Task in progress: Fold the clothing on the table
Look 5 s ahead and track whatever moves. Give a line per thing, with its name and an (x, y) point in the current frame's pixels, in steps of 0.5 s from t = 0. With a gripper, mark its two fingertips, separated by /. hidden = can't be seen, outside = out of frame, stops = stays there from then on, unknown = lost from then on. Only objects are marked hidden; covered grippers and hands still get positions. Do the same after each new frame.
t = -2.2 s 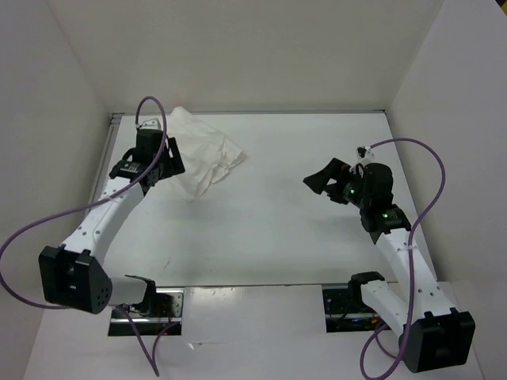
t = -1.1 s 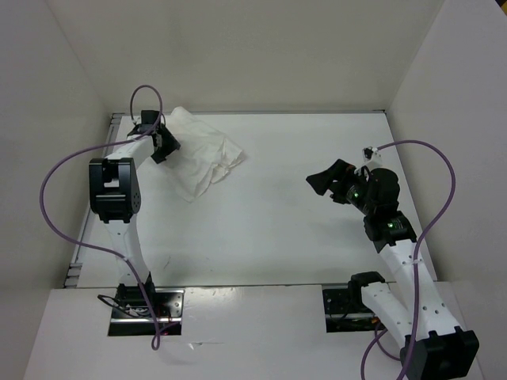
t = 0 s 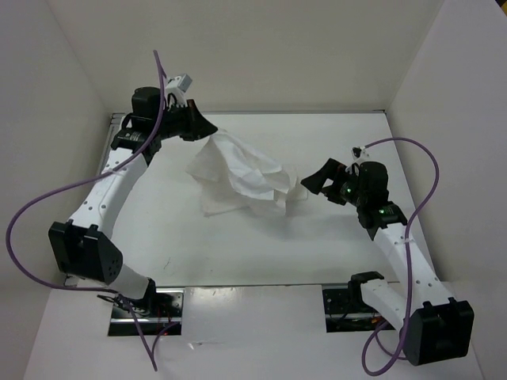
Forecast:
white pleated skirt: (243, 178) (232, 171) (244, 189) (257, 201) (269, 198) (269, 198) (269, 198) (271, 198) (269, 204) (268, 210) (252, 207)
robot's left gripper: (217, 128)/(217, 128) (213, 114)/(213, 114) (225, 95)/(225, 95) (278, 136)/(287, 137) (233, 148)/(235, 148) (210, 167)/(225, 163) (212, 175)/(223, 171) (220, 181)/(220, 181) (265, 165)/(265, 165) (218, 165)/(218, 165) (194, 179)/(194, 179)
robot's right gripper: (303, 181)/(320, 188) (303, 180)/(321, 187) (304, 179)/(322, 185) (309, 176)/(327, 183) (315, 164)/(319, 166) (299, 157)/(307, 160) (299, 158)/(307, 161) (300, 158)/(308, 161) (302, 158)/(311, 161) (304, 156)/(312, 159) (298, 167)/(304, 169)

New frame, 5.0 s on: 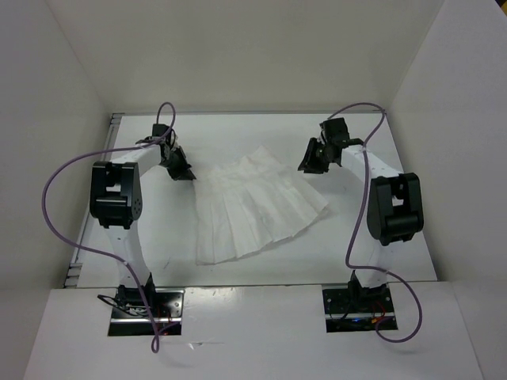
white pleated skirt: (251, 207) (243, 199) (243, 199) (242, 200) (242, 200) (239, 201) (236, 201) (236, 201) (238, 185) (241, 161) (247, 121)
robot's left gripper: (194, 178)/(194, 178) (194, 160)/(194, 160) (197, 150)/(197, 150) (199, 157)/(199, 157) (199, 159)/(199, 159) (198, 159)/(198, 159) (200, 156)/(200, 156) (200, 157)/(200, 157) (200, 157)/(200, 157) (202, 155)/(202, 155) (191, 61)/(191, 61)
robot's right gripper: (298, 169)/(303, 171) (293, 193)/(293, 193) (290, 200)/(298, 202) (279, 157)/(286, 158) (272, 148)/(277, 149) (276, 154)/(277, 154) (284, 159)/(285, 159) (289, 157)/(298, 162) (275, 163)/(281, 166) (275, 159)/(275, 159) (296, 54)/(296, 54)

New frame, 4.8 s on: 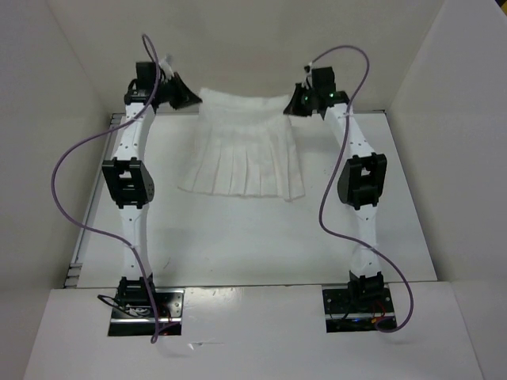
white pleated skirt: (242, 147) (255, 82) (252, 166) (258, 188) (256, 171) (261, 161) (260, 111) (254, 141) (249, 158) (261, 150) (250, 174)
robot's left gripper: (201, 100)/(201, 100) (191, 70)/(191, 70) (199, 164)/(199, 164) (205, 171)/(205, 171) (208, 138)/(208, 138) (210, 145)/(210, 145) (194, 72)/(194, 72) (182, 84)/(182, 84) (216, 104)/(216, 104) (217, 108)/(217, 108) (209, 133)/(209, 132)
robot's right gripper: (285, 112)/(285, 112) (297, 62)/(297, 62) (283, 181)/(283, 181) (291, 198)/(291, 198) (298, 168)/(298, 168) (298, 158)/(298, 158) (314, 93)/(314, 93) (331, 109)/(331, 109) (304, 137)/(304, 137) (305, 127)/(305, 127) (294, 172)/(294, 172)

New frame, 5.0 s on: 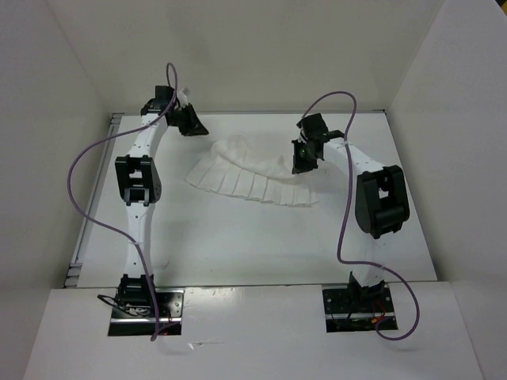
robot's left gripper: (209, 133)/(209, 133) (206, 156)/(206, 156) (208, 159)/(209, 159) (217, 157)/(217, 157) (214, 149)/(214, 149) (211, 152)/(211, 151) (207, 140)/(214, 136) (220, 104)/(227, 104) (232, 140)/(239, 139) (247, 137)/(248, 137) (251, 136)/(251, 136)
robot's right gripper: (294, 172)/(294, 172) (294, 178)/(295, 178) (290, 187)/(297, 187) (283, 150)/(283, 150) (281, 184)/(281, 184) (282, 194)/(282, 194) (280, 194)/(284, 194) (280, 144)/(289, 145) (286, 150)/(296, 151) (289, 158)/(299, 159) (288, 156)/(297, 157)

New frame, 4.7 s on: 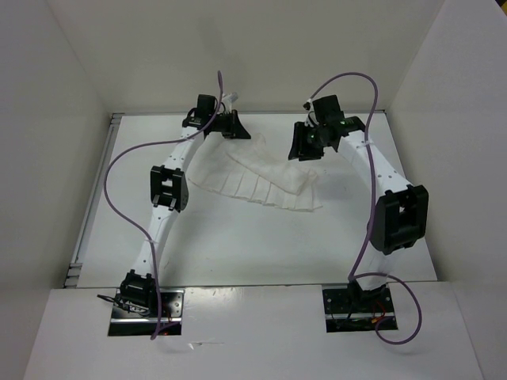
white pleated skirt: (253, 175) (253, 172) (250, 170) (249, 169) (248, 169) (248, 168) (250, 147) (253, 139) (261, 164) (273, 186) (297, 199)
robot's left gripper: (250, 137)/(250, 137) (252, 129)/(252, 129) (252, 124)/(252, 124) (252, 127)/(252, 127) (250, 129)/(250, 129) (250, 129)/(250, 129) (236, 111)/(236, 111) (205, 107)/(205, 107) (207, 137)/(207, 137) (199, 159)/(199, 160) (221, 160)/(225, 159)
robot's right gripper: (289, 158)/(299, 159) (285, 157)/(294, 158) (275, 141)/(284, 141) (283, 145)/(292, 146) (294, 166)/(304, 168) (293, 174)/(295, 175) (304, 119)/(304, 119) (314, 113)/(314, 113) (323, 124)/(323, 124) (327, 147)/(327, 147) (298, 149)/(298, 149)

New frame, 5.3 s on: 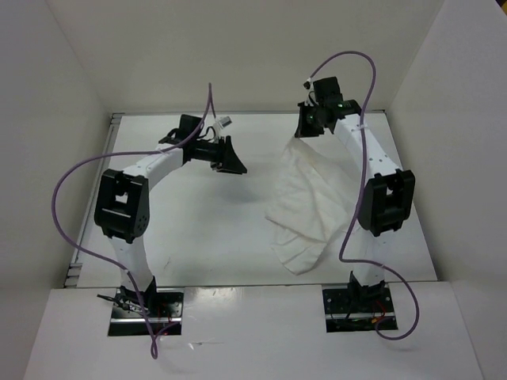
white pleated skirt: (311, 206) (301, 200) (301, 200) (301, 200) (297, 195) (289, 188) (270, 175) (260, 179) (246, 203) stops
robot's left gripper: (243, 172)/(247, 171) (256, 172)/(262, 170) (235, 194)/(245, 190) (237, 203)/(247, 198) (248, 197)/(248, 197) (215, 170)/(215, 170) (216, 152)/(216, 152) (212, 152)/(212, 152) (211, 156)/(211, 156) stops
robot's right gripper: (296, 136)/(296, 136) (303, 122)/(312, 124) (309, 129)/(319, 131) (310, 134)/(320, 136) (310, 132)/(320, 134) (304, 146)/(315, 148) (292, 163)/(293, 163) (281, 192)/(281, 192) (283, 171)/(291, 172) (294, 164)/(300, 166) (287, 156)/(292, 159)

